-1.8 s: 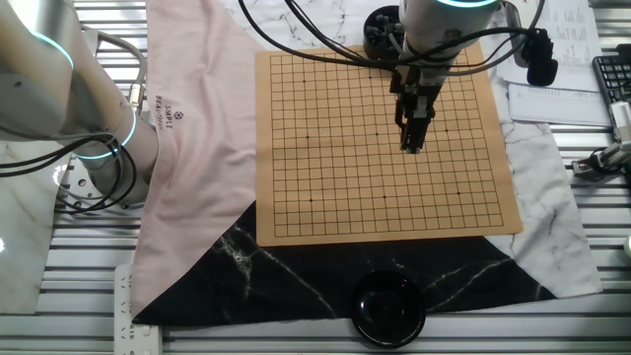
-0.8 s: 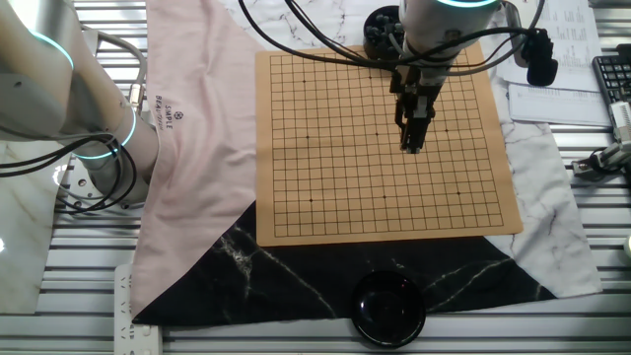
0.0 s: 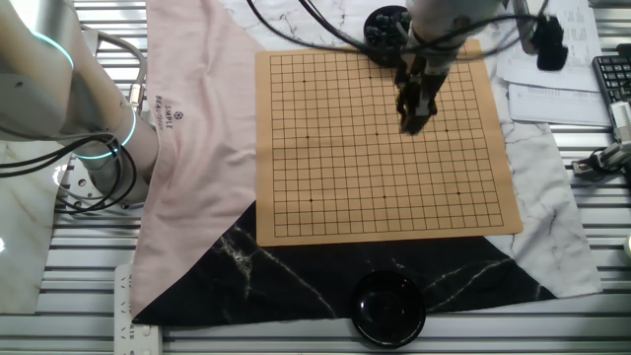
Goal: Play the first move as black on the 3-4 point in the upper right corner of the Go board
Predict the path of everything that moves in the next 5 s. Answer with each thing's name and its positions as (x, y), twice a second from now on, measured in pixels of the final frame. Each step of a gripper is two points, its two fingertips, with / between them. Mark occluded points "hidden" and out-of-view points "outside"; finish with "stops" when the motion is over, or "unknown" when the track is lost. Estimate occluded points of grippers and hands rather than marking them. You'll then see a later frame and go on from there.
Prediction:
gripper: (402, 100)/(405, 132) (411, 81)/(412, 87) (424, 47)/(424, 47) (439, 15)/(439, 15) (441, 11)/(441, 11) (440, 14)/(440, 14) (437, 19)/(437, 19) (438, 18)/(438, 18) (438, 19)/(438, 19) (442, 9)/(442, 9) outside

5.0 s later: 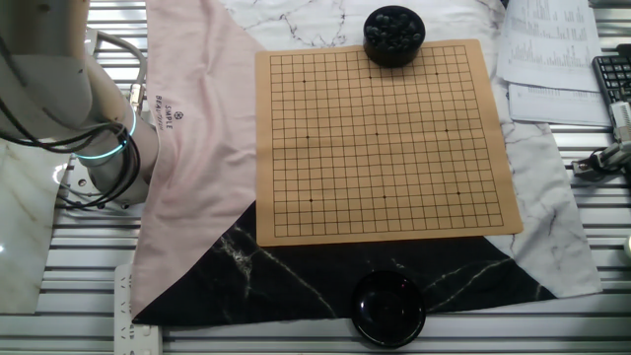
gripper: outside outside (430, 2)/(430, 2) (429, 4)/(429, 4) (429, 4)/(429, 4) (426, 4)/(426, 4) (405, 6)/(405, 6) (405, 6)/(405, 6) (399, 18)/(399, 18) (392, 22)/(392, 22) (391, 26)/(391, 26)

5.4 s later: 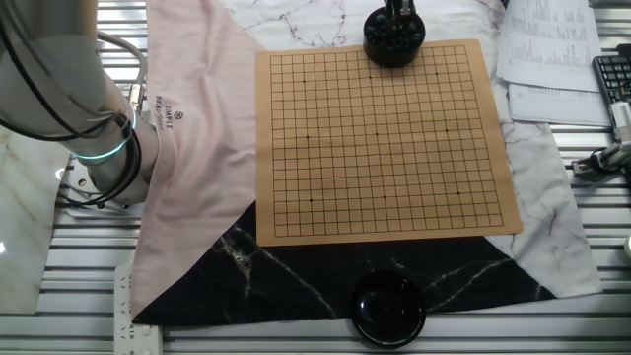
black Go stone: (404, 29) (404, 29) (404, 29) (404, 29) (404, 29) (404, 29) (404, 29) (430, 36) (455, 44) stops
gripper: (388, 24)/(390, 31) (385, 27)/(387, 34) (386, 29)/(386, 32) (393, 26)/(393, 26) (397, 23)/(398, 28) (394, 19)/(400, 39) (394, 23)/(399, 39) (396, 29)/(397, 33) (396, 24)/(397, 27) (396, 26)/(396, 28) (393, 22)/(397, 34)

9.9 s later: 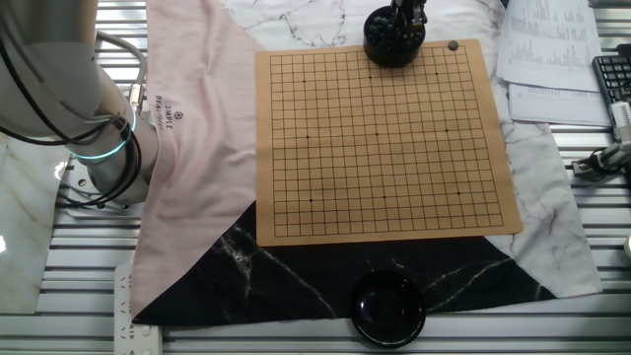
gripper: (397, 31)/(399, 38) (398, 34)/(399, 36) (399, 32)/(399, 32) (399, 29)/(399, 29) (401, 26)/(403, 32) (400, 31)/(403, 38) (401, 31)/(403, 38) (401, 30)/(402, 33) (395, 26)/(396, 29) (393, 23)/(394, 26) (392, 18)/(396, 31)

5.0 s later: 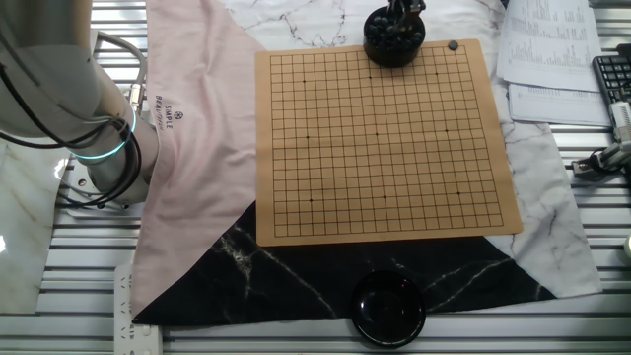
gripper: (392, 17)/(396, 31) (394, 24)/(396, 31) (396, 25)/(398, 33) (400, 20)/(403, 27) (405, 16)/(407, 23) (405, 19)/(407, 26) (405, 19)/(407, 26) (405, 20)/(407, 26) (407, 21)/(407, 21) (408, 16)/(408, 16) (405, 19)/(407, 23)

